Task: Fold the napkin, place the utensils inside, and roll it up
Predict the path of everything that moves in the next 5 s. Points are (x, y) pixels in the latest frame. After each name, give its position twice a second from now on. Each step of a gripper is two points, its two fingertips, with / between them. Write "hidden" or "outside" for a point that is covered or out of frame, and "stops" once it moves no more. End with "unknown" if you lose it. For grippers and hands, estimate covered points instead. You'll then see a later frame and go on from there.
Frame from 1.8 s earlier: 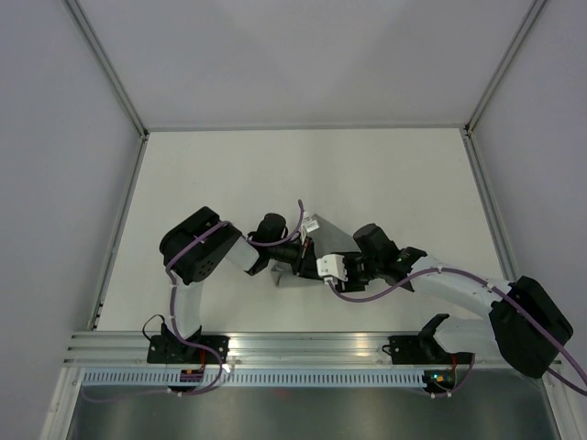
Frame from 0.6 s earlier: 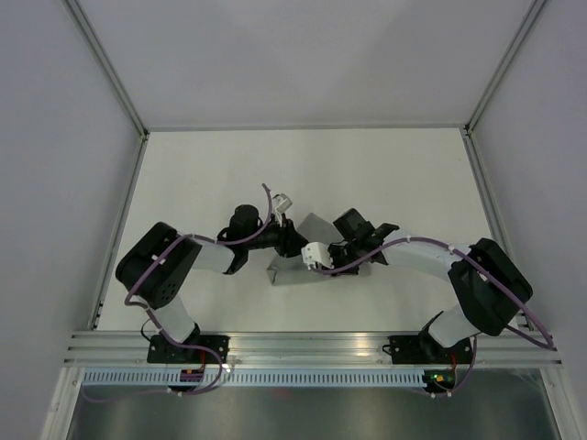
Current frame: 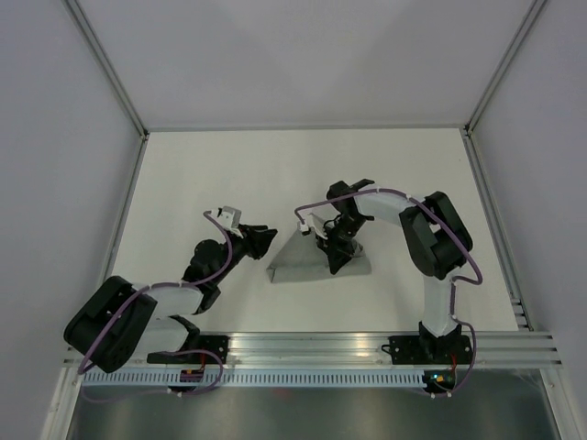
robot's left gripper: (268, 225)/(277, 229) (288, 245)/(297, 254) (323, 269)/(329, 284) (319, 265)/(325, 281) (323, 267)/(325, 272) (325, 262)/(326, 267) (327, 259)/(328, 264) (327, 260)/(328, 264) (327, 262)/(328, 265) (326, 261)/(327, 264) (321, 260)/(325, 265)
robot's right gripper: (331, 271)/(331, 270) (330, 271)/(330, 270) (330, 270)/(330, 270) (331, 270)/(331, 269) (333, 268)/(334, 267) (340, 232)/(341, 228) (366, 230)/(369, 220) (340, 271)/(340, 256) (337, 269)/(336, 255) (336, 264)/(336, 259) (335, 266)/(334, 261)

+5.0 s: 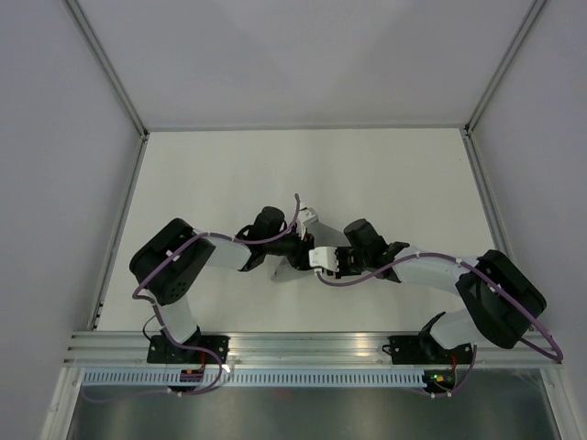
grey cloth napkin: (323, 249) (329, 248) (336, 247) (341, 246) (341, 246) (341, 246) (342, 246) (344, 252) (346, 257) stops
robot's left gripper: (321, 259)/(325, 265) (307, 244)/(314, 251) (284, 234)/(301, 243) (311, 242)/(330, 262) (326, 248)/(337, 269) (332, 248)/(339, 263) (339, 256)/(339, 256) (342, 263)/(342, 263) (342, 270)/(342, 270) stops
robot's right gripper: (335, 266)/(334, 261) (337, 266)/(337, 261) (353, 261)/(353, 257) (353, 258)/(353, 254) (353, 257)/(353, 254) (353, 257)/(352, 254) (353, 258)/(353, 254) (359, 232)/(362, 223) (365, 260)/(368, 246) (356, 277)/(356, 262) (355, 272)/(355, 265)

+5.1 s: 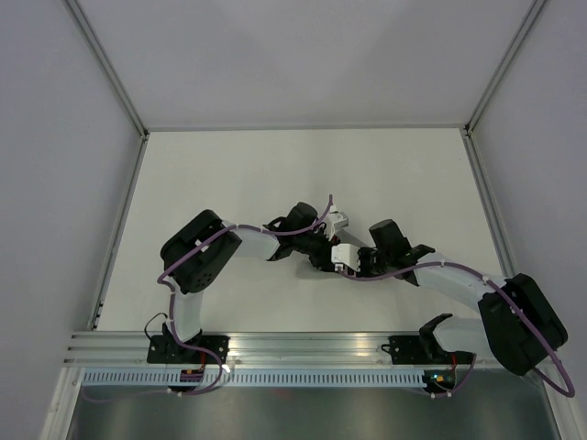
grey cloth napkin: (344, 258) (339, 258) (332, 258) (331, 258) (330, 258) (330, 259) (330, 259) (331, 257) stops
robot's left gripper: (341, 269)/(343, 272) (331, 265)/(338, 275) (314, 257)/(325, 267) (312, 256)/(323, 267) (304, 253)/(318, 266) (301, 224)/(317, 240) (279, 213)/(299, 228) (268, 220)/(288, 236) (302, 245)/(318, 268) (326, 247)/(338, 272) (330, 247)/(341, 269)
robot's right gripper: (355, 270)/(355, 266) (351, 269)/(351, 265) (342, 265)/(341, 261) (339, 265)/(339, 261) (336, 268)/(336, 263) (341, 268)/(340, 264) stops

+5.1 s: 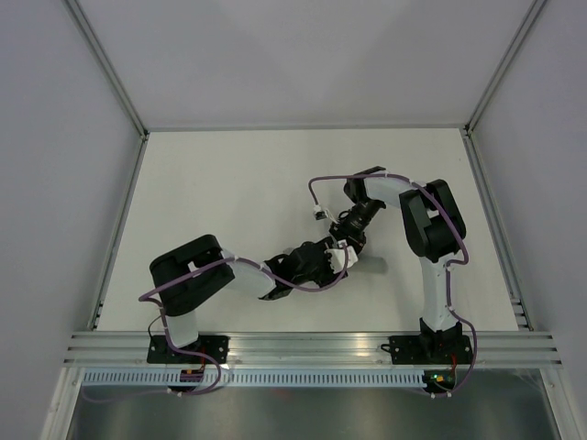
robot's left gripper: (331, 250)/(339, 269) (339, 264)/(339, 264) (339, 264)/(340, 264) (336, 266)/(336, 266) (339, 267)/(340, 267) (338, 266)/(339, 268) (320, 260)/(325, 269) (287, 231)/(300, 240) (269, 213)/(287, 222) (306, 239)/(321, 258) (329, 250)/(339, 272)
robot's right gripper: (344, 265)/(344, 263) (346, 263)/(346, 259) (363, 239)/(365, 231) (362, 255)/(366, 239) (348, 273)/(348, 257) (345, 264)/(345, 261) (345, 265)/(344, 261) (343, 263)/(343, 260) (343, 260)/(343, 257) stops

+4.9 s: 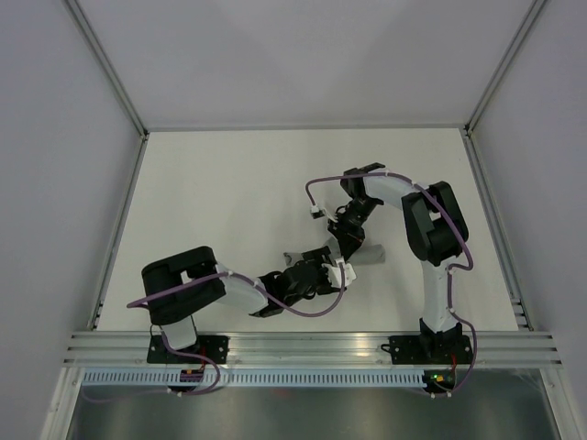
grey cloth napkin: (334, 256) (334, 256) (335, 254) (334, 251) (333, 252) (333, 255) (334, 257) (335, 258) (332, 252) (324, 237) (317, 222)
robot's left gripper: (328, 250)/(339, 272) (329, 247)/(338, 266) (335, 253)/(338, 260) (332, 250)/(335, 256) (332, 251)/(335, 255) (336, 255)/(337, 258) (334, 257)/(337, 262) (314, 234)/(325, 244) (266, 211)/(286, 214) (257, 227)/(276, 224) (263, 233)/(281, 229)
robot's right gripper: (343, 258)/(343, 256) (343, 258)/(343, 256) (344, 256)/(344, 253) (353, 226)/(356, 217) (361, 244)/(364, 230) (347, 265)/(347, 250) (345, 261)/(345, 254) (346, 262)/(345, 255) (343, 257)/(343, 251) (333, 245)/(335, 240) (317, 227)/(321, 224)

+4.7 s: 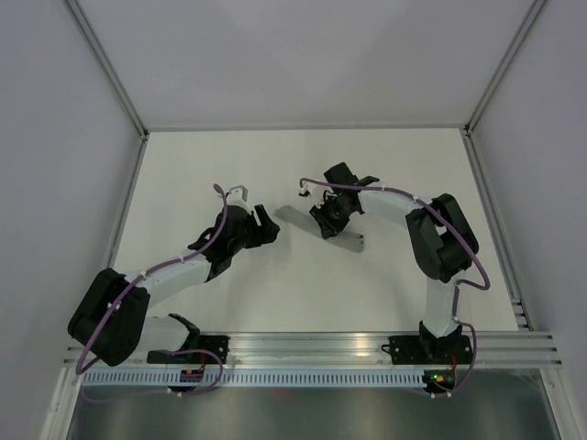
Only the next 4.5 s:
grey cloth napkin: (320, 229) (313, 215) (307, 207) (305, 205) (305, 205) (306, 203) stops
robot's left gripper: (259, 231)/(278, 227) (265, 230)/(284, 225) (272, 224)/(291, 219) (277, 214)/(295, 205) (280, 209)/(296, 199) (283, 206)/(299, 196) (286, 202)/(303, 192) (289, 190)/(307, 181) (257, 185)/(278, 179) (235, 197)/(258, 196)
robot's right gripper: (324, 236)/(327, 232) (313, 220)/(317, 218) (305, 212)/(309, 211) (302, 210)/(307, 210) (301, 211)/(307, 210) (305, 208)/(312, 207) (313, 191)/(321, 189) (320, 189)/(329, 187) (374, 164)/(385, 162) (412, 173)/(428, 169)

